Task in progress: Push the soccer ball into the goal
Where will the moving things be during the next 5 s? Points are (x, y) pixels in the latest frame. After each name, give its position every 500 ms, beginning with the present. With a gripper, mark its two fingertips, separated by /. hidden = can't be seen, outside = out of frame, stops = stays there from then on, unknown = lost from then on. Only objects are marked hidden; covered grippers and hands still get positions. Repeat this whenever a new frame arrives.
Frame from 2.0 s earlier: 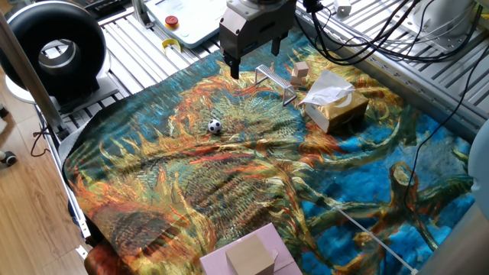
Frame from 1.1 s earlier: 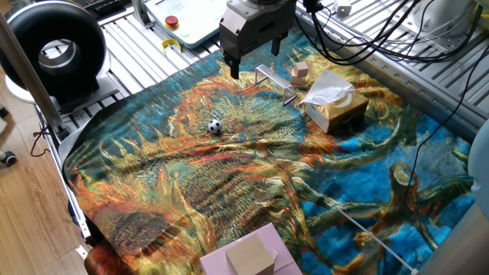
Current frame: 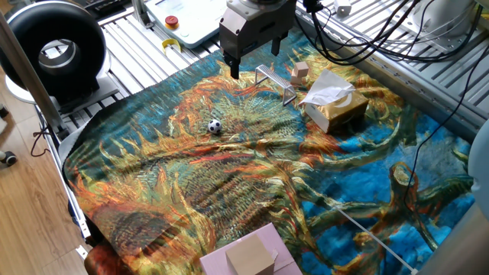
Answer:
gripper: (237, 76)/(275, 55) (241, 61)/(244, 60) (223, 52)/(226, 52) (222, 51)/(225, 51) (227, 53)/(230, 53) (235, 56)/(237, 55) (238, 56)/(241, 54) (240, 53)/(242, 51) (239, 48)/(240, 46) (237, 42)/(236, 40) (233, 34)/(232, 32)

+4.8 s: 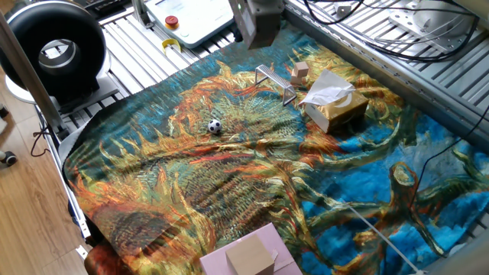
gripper: (235, 37)/(233, 34) (232, 32)/(230, 29) (231, 31)/(230, 28) (229, 34)/(230, 32) (228, 45)/(231, 45) (227, 44)/(230, 45) (232, 67)/(235, 67) (244, 69)/(246, 68) (241, 72)/(243, 71) (231, 74)/(234, 73) (232, 68)/(235, 67)

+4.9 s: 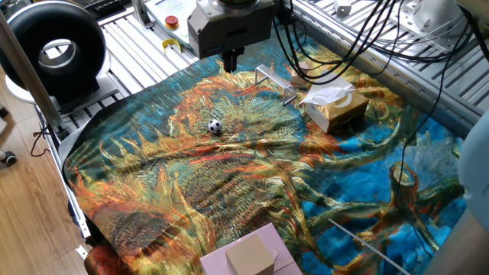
gripper: (230, 70)/(233, 69) (238, 61)/(241, 60) (262, 42)/(265, 41) (254, 48)/(257, 46) (249, 56)/(252, 54) (238, 57)/(241, 56) (237, 56)/(240, 55) (233, 58)/(236, 57) (210, 72)/(213, 71) (188, 90)/(191, 88) (181, 96)/(184, 95)

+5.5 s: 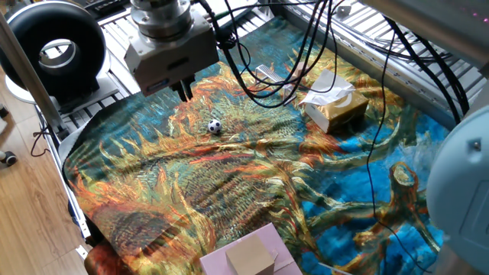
gripper: (188, 98)/(191, 96) (178, 104)/(181, 102) (175, 105)/(178, 104) (171, 110)/(174, 108) (169, 118)/(172, 117) (170, 126)/(173, 124) (172, 131)/(175, 129) (175, 133)/(178, 132) (180, 135)/(182, 133) (178, 139)/(181, 137) (175, 140)/(178, 139)

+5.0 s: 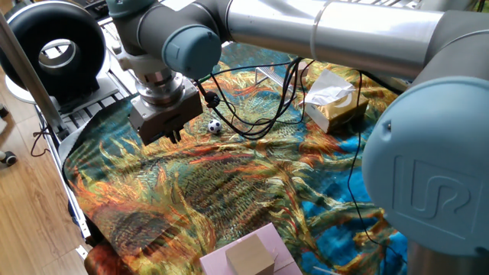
gripper: (176, 140)/(178, 139) (173, 143)/(176, 141) (177, 143)/(179, 142) (184, 142)/(187, 140) (192, 139)/(194, 138) (198, 138)/(200, 137) (206, 137)/(208, 136) (214, 136)/(216, 134) (213, 135)/(215, 134) (205, 137)/(207, 136) (203, 136)/(205, 134)

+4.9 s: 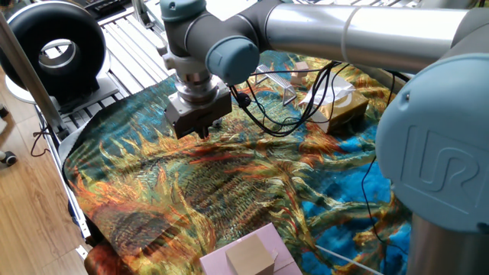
small black and white soccer ball: (215, 120) (215, 120) (215, 120) (215, 120) (215, 120) (220, 119) (224, 116) (230, 112) (238, 109) (245, 106) (248, 103)
gripper: (203, 136)/(205, 135) (199, 128)/(201, 127) (200, 128)/(202, 127) (201, 125)/(203, 124) (203, 120)/(205, 119) (208, 118)/(211, 117) (214, 118)/(216, 117) (222, 116)/(225, 115) (228, 112)/(231, 111) (236, 110)/(238, 108) (243, 107)/(245, 106)

